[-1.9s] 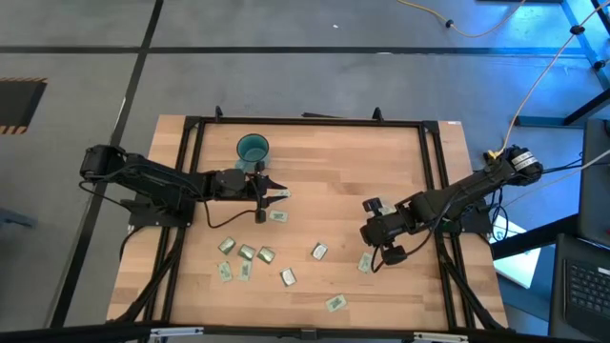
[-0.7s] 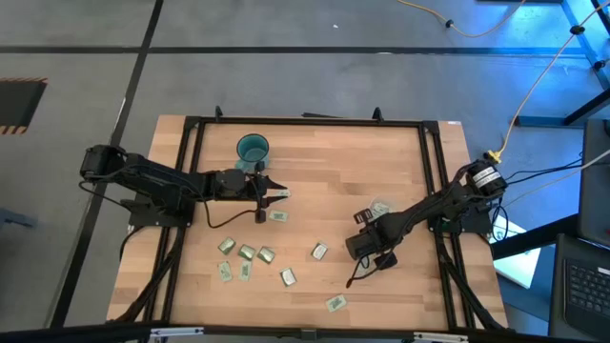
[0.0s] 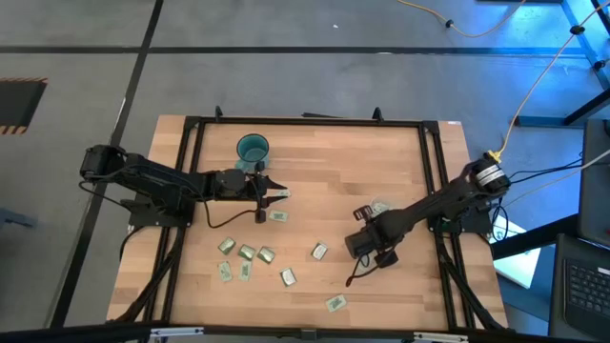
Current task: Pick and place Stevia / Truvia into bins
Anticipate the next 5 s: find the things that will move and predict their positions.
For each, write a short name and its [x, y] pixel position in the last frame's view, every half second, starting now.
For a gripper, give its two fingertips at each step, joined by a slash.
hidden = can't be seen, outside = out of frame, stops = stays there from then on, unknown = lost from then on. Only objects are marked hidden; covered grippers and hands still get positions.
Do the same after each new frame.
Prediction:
robot's right gripper: [369, 236]/[369, 236] [381, 211]/[381, 211] [380, 207]/[380, 207] [382, 208]/[381, 205] [372, 217]/[372, 213] [366, 232]/[365, 228] [365, 253]/[363, 250] [368, 259]/[367, 256] [369, 261]/[367, 258] [368, 259]/[368, 259] [376, 234]/[376, 234]

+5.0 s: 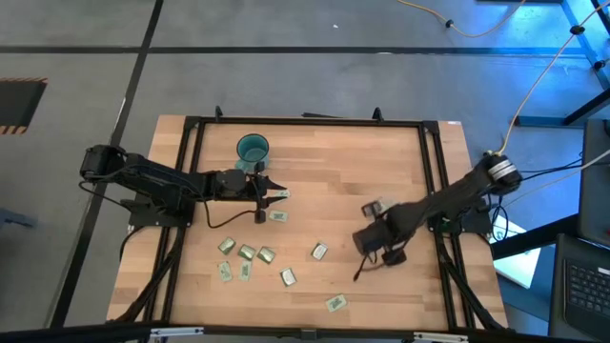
robot's right gripper: [376, 234]/[376, 234] [384, 208]/[384, 208] [387, 207]/[386, 206] [386, 206]/[386, 203] [346, 212]/[345, 208] [339, 225]/[337, 221] [334, 204]/[333, 200] [338, 203]/[337, 199] [332, 223]/[331, 219] [340, 272]/[338, 268] [344, 288]/[341, 284]

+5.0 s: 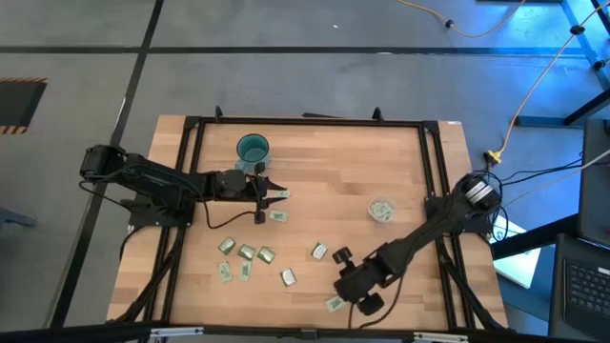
green sweetener packet: [335, 303] hidden hidden hidden hidden hidden hidden hidden hidden hidden [382, 212]
robot's right gripper: [344, 288]/[341, 284] [339, 297]/[337, 293] [341, 300]/[339, 296] [343, 299]/[342, 297] [346, 293]/[346, 293] [363, 247]/[363, 247] [390, 207]/[390, 206] [389, 205]/[389, 205] [387, 206]/[387, 205] [385, 206]/[387, 201] [346, 212]/[346, 206]

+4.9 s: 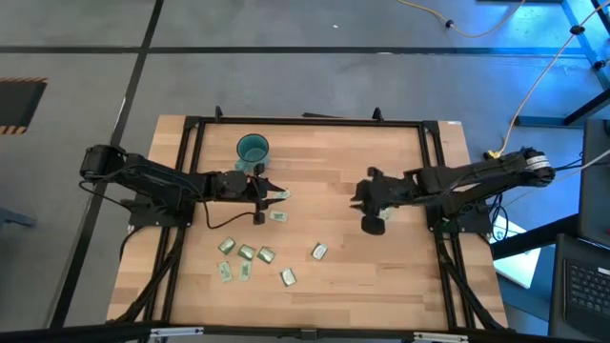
white-green sweetener packet: [319, 251] [319, 251] [319, 251] [319, 251] [317, 250] hidden hidden hidden hidden [382, 210] [382, 210]
robot's right gripper: [351, 208]/[351, 202] [333, 229]/[333, 223] [325, 245]/[324, 240] [324, 249]/[323, 244] [324, 250]/[324, 248] [332, 242]/[332, 242] [382, 211]/[382, 211] [388, 210]/[388, 210] [385, 212]/[387, 208] [386, 206]/[388, 201] [385, 203]/[386, 198]

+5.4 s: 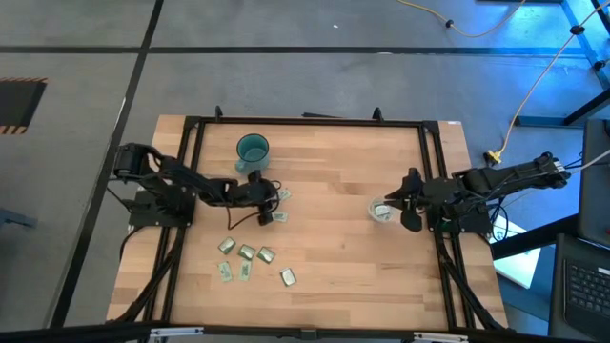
green sweetener packet: [281, 193] [283, 193] [285, 194] [298, 200] [313, 207] [317, 212] [315, 217] [315, 216] [315, 218] [316, 218] [356, 206]
robot's left gripper: [278, 195]/[280, 201] [278, 198]/[279, 201] [280, 200]/[280, 200] [295, 204]/[295, 204] [310, 213]/[310, 213] [310, 218]/[310, 218] [310, 219]/[310, 219] [310, 219]/[310, 219] [310, 219]/[310, 219] [310, 218]/[310, 220] [310, 209]/[309, 215]
robot's right gripper: [385, 203]/[385, 199] [385, 203]/[385, 199] [385, 203]/[385, 199] [380, 202]/[380, 197] [359, 211]/[359, 199] [337, 217]/[336, 205] [323, 222]/[321, 211] [320, 224]/[318, 213] [320, 221]/[319, 216] [320, 218]/[320, 218] [358, 206]/[358, 206]

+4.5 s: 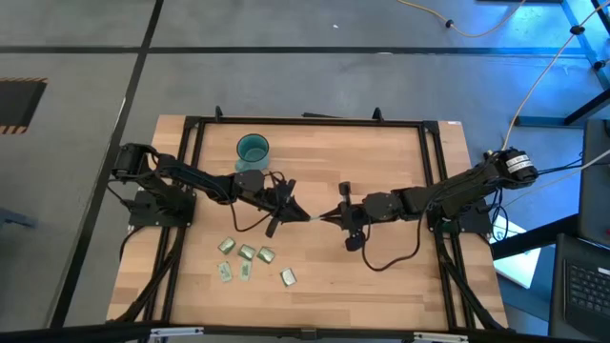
green sweetener packet: [316, 218] [356, 206] [380, 198] hidden hidden hidden hidden hidden hidden hidden hidden
green sweetener packet: [278, 216] [278, 216] [278, 216] [278, 216] [278, 216] [278, 216] [277, 216] [275, 216] [275, 216] [290, 216] [302, 215]
robot's left gripper: [310, 218]/[310, 220] [310, 209]/[309, 215] [309, 203]/[309, 209] [309, 203]/[309, 209] [309, 203]/[309, 209] [309, 203]/[308, 209] [286, 213]/[285, 218] [274, 211]/[274, 216] [272, 213]/[272, 215] [276, 215]/[276, 215] [304, 217]/[304, 217]
robot's right gripper: [320, 218]/[320, 218] [358, 206]/[358, 206] [386, 204]/[386, 203] [385, 211]/[385, 211] [385, 212]/[385, 211] [384, 202]/[387, 197] [384, 199]/[387, 194] [383, 199]/[386, 194] [383, 200]/[386, 194] [380, 200]/[383, 195] [349, 206]/[349, 199]

